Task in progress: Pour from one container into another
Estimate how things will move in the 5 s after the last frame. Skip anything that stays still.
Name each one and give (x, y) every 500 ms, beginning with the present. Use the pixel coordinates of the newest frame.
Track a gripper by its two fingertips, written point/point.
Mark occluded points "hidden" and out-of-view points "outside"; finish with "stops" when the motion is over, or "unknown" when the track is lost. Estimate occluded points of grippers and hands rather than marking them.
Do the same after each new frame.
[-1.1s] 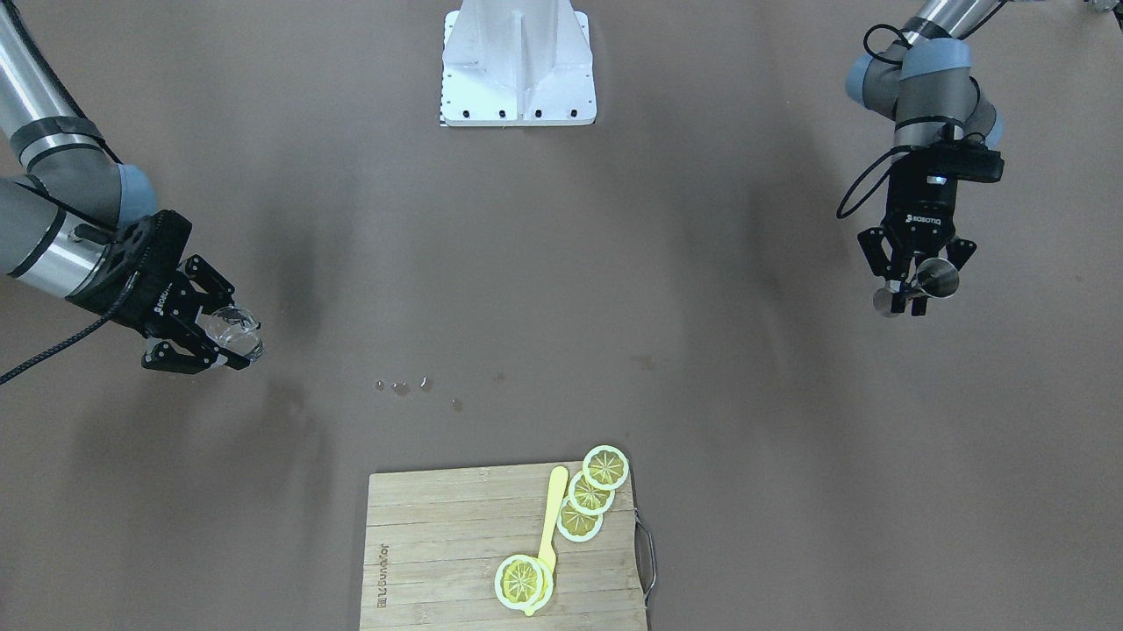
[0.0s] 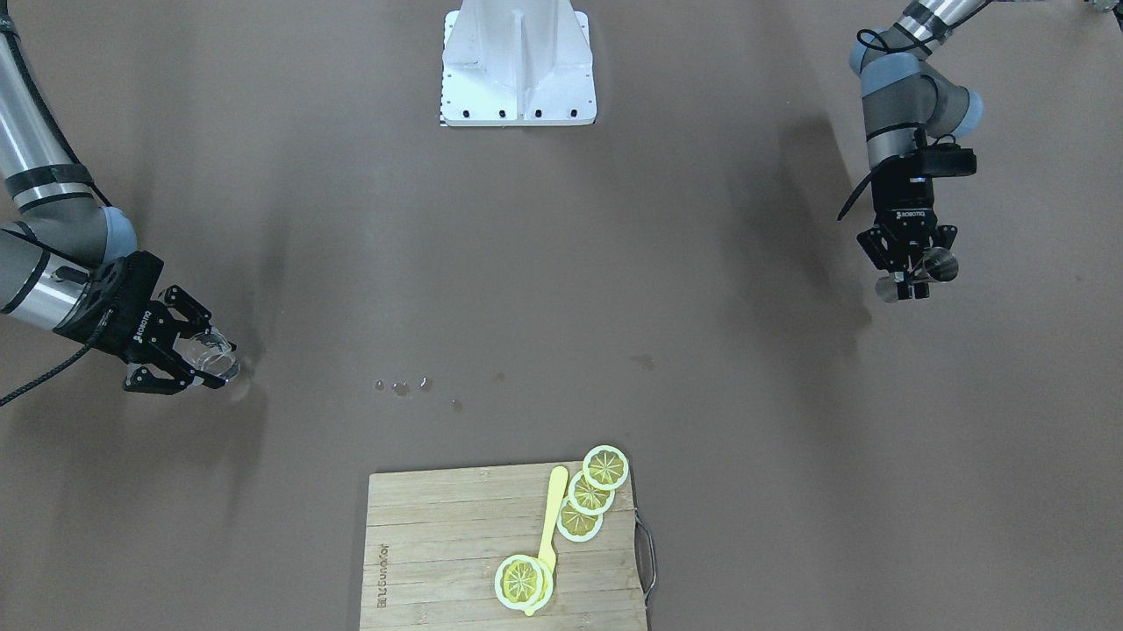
steel jigger: (918, 275) (909, 274) (901, 273) (893, 271) stops
robot's left gripper: (921, 303)/(908, 303) (911, 303)/(898, 305) (903, 301)/(890, 302) (899, 298)/(884, 300) (911, 291)/(867, 295) (912, 272)/(856, 276) (911, 250)/(854, 252) (881, 221)/(823, 218) (837, 192)/(780, 184) (813, 189)/(752, 186) (787, 214)/(725, 210)
robot's right gripper: (220, 353)/(210, 384) (214, 349)/(205, 380) (212, 348)/(204, 379) (214, 347)/(206, 378) (217, 342)/(208, 378) (220, 329)/(205, 387) (243, 334)/(227, 394) (278, 362)/(248, 428) (210, 440)/(145, 508) (82, 459)/outside outside

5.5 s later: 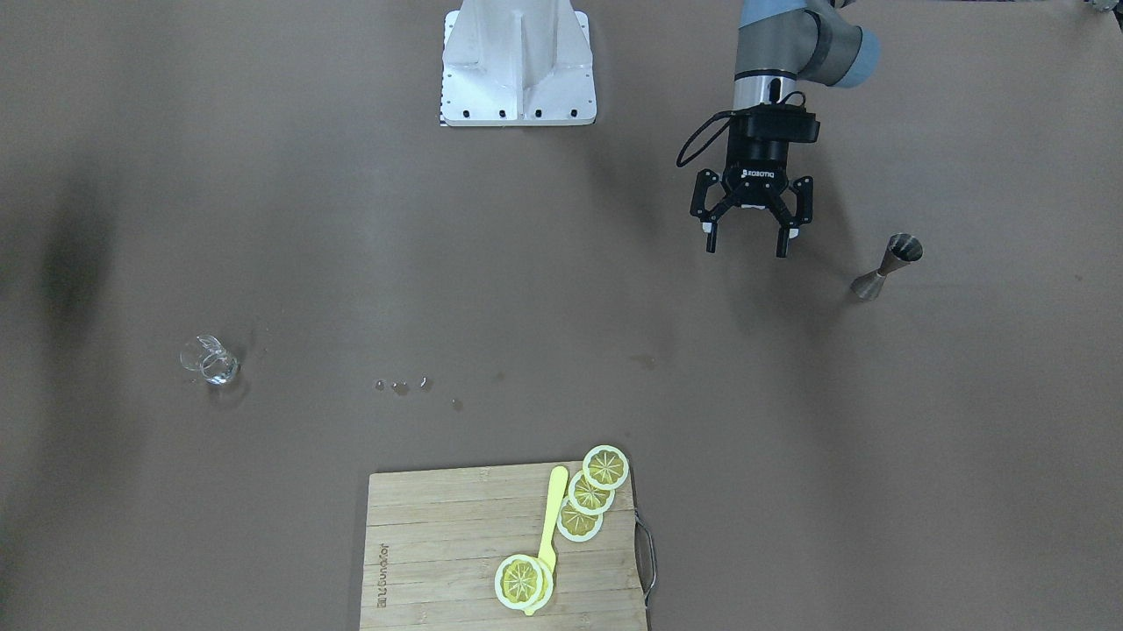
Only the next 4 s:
robot's left gripper: (782, 264)/(716, 259) (832, 323)/(759, 313) (942, 363)/(863, 347) (1060, 335)/(988, 332) outside/(1093, 281) outside outside outside outside

